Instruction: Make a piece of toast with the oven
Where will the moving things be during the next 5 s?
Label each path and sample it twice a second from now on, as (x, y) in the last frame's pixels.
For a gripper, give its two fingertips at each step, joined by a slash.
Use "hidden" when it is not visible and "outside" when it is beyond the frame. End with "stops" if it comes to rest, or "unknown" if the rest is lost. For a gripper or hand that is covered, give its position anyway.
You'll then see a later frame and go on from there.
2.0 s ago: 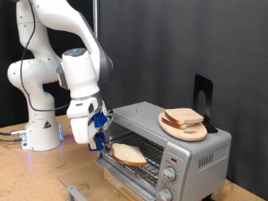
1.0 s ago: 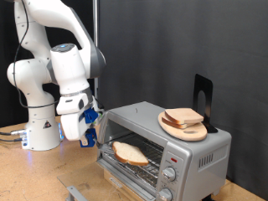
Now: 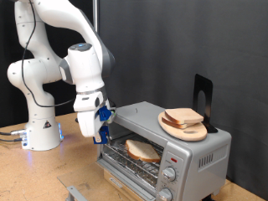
metal spatula with blue grip block: (105, 137) (96, 140) (87, 143) (84, 142) (85, 142) (94, 144) (97, 145) (90, 143) (85, 140) (80, 126) (85, 106)
gripper: (100, 140)/(103, 134) (89, 145)/(92, 138) (81, 147)/(85, 140) (76, 143)/(81, 136) (79, 147)/(85, 141) (88, 149)/(94, 143) (92, 150)/(97, 143) (84, 148)/(89, 141) (80, 145)/(84, 138) (73, 132)/(78, 125) (80, 112)/(83, 106)

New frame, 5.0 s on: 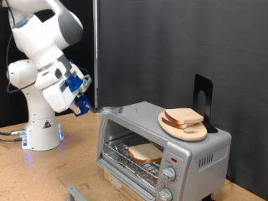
metal spatula with blue grip block: (85, 106) (92, 102) (114, 89) (131, 83) (139, 91) (140, 100) (140, 103) (140, 105) stops
gripper: (80, 112)/(83, 106) (87, 107)/(90, 101) (112, 94)/(112, 89) (130, 84)/(130, 80) (137, 96)/(136, 92) (138, 107)/(137, 103) (139, 111)/(138, 103) (142, 108)/(140, 100) (141, 99)/(140, 91) (132, 94)/(131, 86) (110, 90)/(110, 80)

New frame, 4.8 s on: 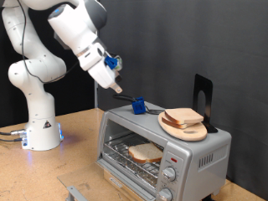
gripper: (119, 91)/(119, 82) (95, 91)/(95, 81) (87, 87)/(88, 75) (75, 88)/(79, 71) (69, 91)/(75, 66) (57, 105)/(64, 80) (50, 110)/(60, 85) (39, 124)/(52, 99) (26, 136)/(40, 112) (17, 159)/(33, 134) (18, 182)/(35, 156)

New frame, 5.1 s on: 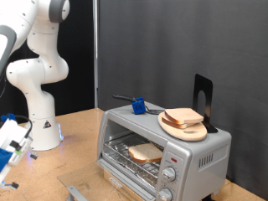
glass oven door with grey handle: (102, 189) (102, 189) (102, 189) (104, 184) (106, 178) (111, 166) (121, 158) (125, 156) (129, 153) stops
gripper: (19, 185)/(35, 160) (30, 194)/(46, 170) (48, 194)/(62, 170) (67, 182)/(77, 158) (74, 162)/(81, 138) (83, 143)/(87, 118) (95, 125)/(98, 100) (103, 126)/(110, 103) (102, 131)/(109, 107) (92, 126)/(99, 101) (89, 129)/(99, 105)

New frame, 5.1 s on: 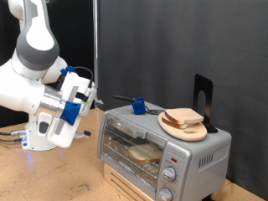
gripper: (90, 133)/(101, 107) (93, 134)/(102, 108) (105, 148)/(114, 120) (114, 153)/(123, 124) (133, 173)/(142, 142) (140, 177)/(148, 145) outside/(160, 169) outside/(152, 185) outside/(161, 198) outside/(165, 190) outside/(167, 187)

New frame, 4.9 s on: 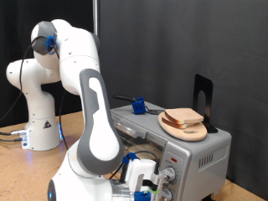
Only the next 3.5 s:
gripper: outside/(165, 186) outside/(168, 189) (164, 199)/(167, 189) (164, 199)/(166, 192) (165, 198)/(165, 194) (165, 196)/(165, 192) (166, 197)/(166, 192) outside/(160, 183)

